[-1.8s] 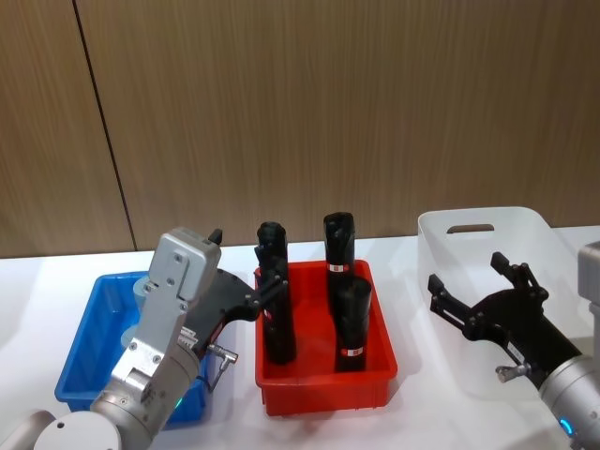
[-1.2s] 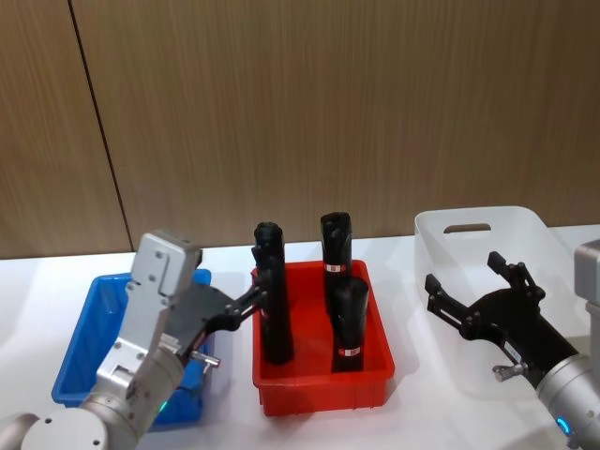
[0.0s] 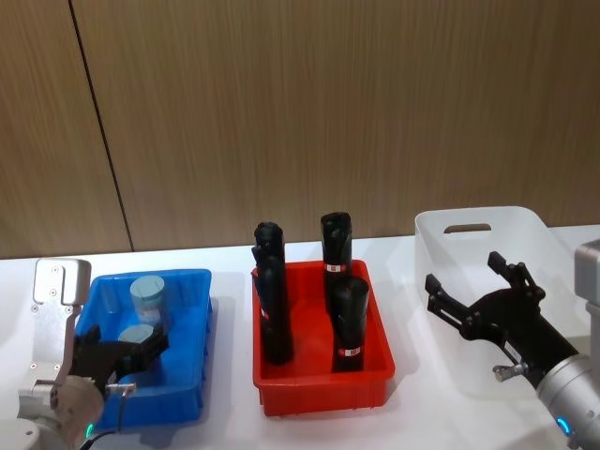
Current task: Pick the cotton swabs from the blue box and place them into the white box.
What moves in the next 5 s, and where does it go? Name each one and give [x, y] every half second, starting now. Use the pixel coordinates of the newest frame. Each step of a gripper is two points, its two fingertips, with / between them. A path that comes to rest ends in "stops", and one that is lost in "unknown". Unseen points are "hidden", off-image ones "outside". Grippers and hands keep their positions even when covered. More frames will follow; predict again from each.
cotton swab jar with blue lid: [142, 353] [142, 353] [142, 353] [142, 353] [146, 347] [150, 339] [157, 327] [179, 296] [210, 285] [249, 288] [287, 292]
robot's left gripper: [99, 338]/[158, 338] [97, 348]/[155, 348] [99, 343]/[156, 343] [109, 345]/[163, 347] [120, 350]/[168, 354] [129, 347]/[164, 351] [137, 316]/[171, 323] [156, 282]/[190, 295] [181, 269]/[211, 288] [220, 267]/[245, 289] [270, 272]/[289, 300]

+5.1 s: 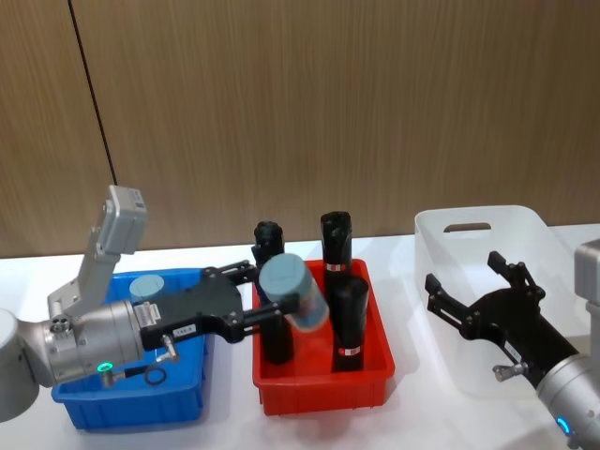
cotton swab jar with blue lid: [294, 292] [313, 303] stops
robot's left gripper: [280, 275]/[298, 304] [297, 284]/[313, 317] stops
robot's right gripper: [431, 277]/[491, 255] [431, 277]/[491, 255] [431, 277]/[491, 255] [418, 288]/[475, 259] [397, 311]/[446, 270] [364, 343]/[402, 288] [329, 359]/[359, 299] [321, 349]/[350, 292] [316, 346]/[345, 290] [307, 347]/[335, 291] [307, 335]/[328, 294]

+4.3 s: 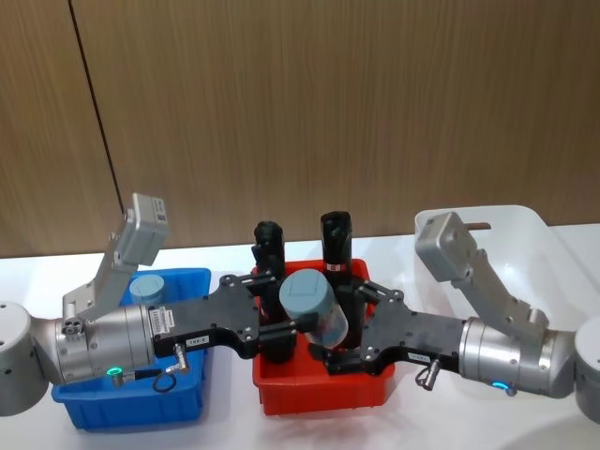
cotton swab jar with blue lid: [314, 308] [314, 306] [315, 304] [319, 301] [344, 289] [404, 263] [464, 237] [490, 244] [465, 276] [448, 289] [448, 289]
robot's right gripper: [310, 347]/[339, 291] [306, 340]/[331, 291] [308, 333]/[328, 295] [309, 333]/[328, 295] [328, 323]/[348, 287] [390, 289]/[412, 257] [454, 256]/[481, 232] [490, 260]/[519, 240] [487, 275]/[523, 249] [484, 279]/[524, 247] [481, 278]/[521, 246]

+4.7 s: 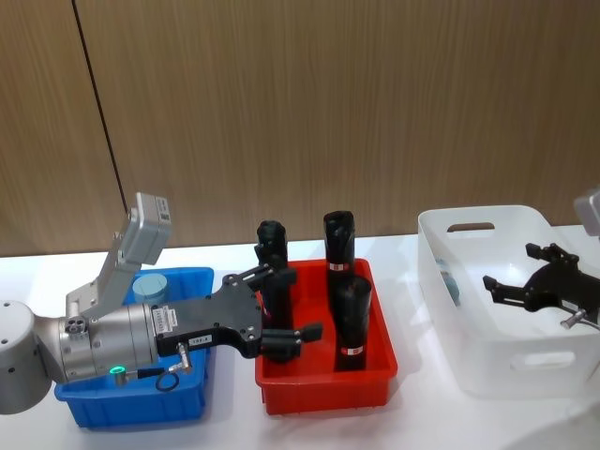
robot's left gripper: [292, 279]/[316, 331] [291, 277]/[319, 328] [285, 269]/[321, 316] [275, 261]/[318, 304] [261, 254]/[310, 292] [242, 246]/[297, 280] [220, 240]/[280, 269] stops
robot's right gripper: [483, 278]/[524, 246] [473, 279]/[515, 247] [447, 282]/[495, 251] [432, 281]/[487, 254] [431, 277]/[491, 255] [431, 277]/[491, 255] [431, 277]/[491, 255] [431, 277]/[491, 255] [424, 282]/[482, 259] [398, 294]/[451, 268] [364, 308]/[410, 278]

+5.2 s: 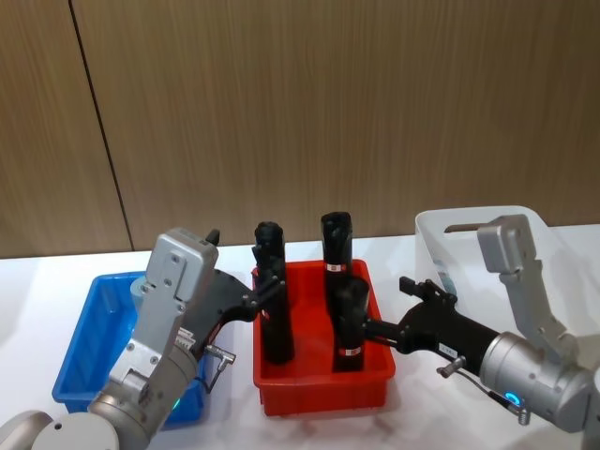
black roll with red label: [351, 324] [351, 324] [351, 324] [351, 324] [353, 322] [358, 313] [378, 275] [416, 249] [458, 228] [493, 217] [499, 250]
robot's right gripper: [355, 310]/[399, 281] [343, 310]/[386, 282] [332, 312]/[375, 285] [327, 310]/[369, 283] [334, 301]/[362, 283] [343, 286]/[366, 272] [361, 245]/[386, 232] [408, 192]/[435, 180] [456, 172]/[485, 161] [485, 185]/[515, 174] [483, 199]/[523, 185]

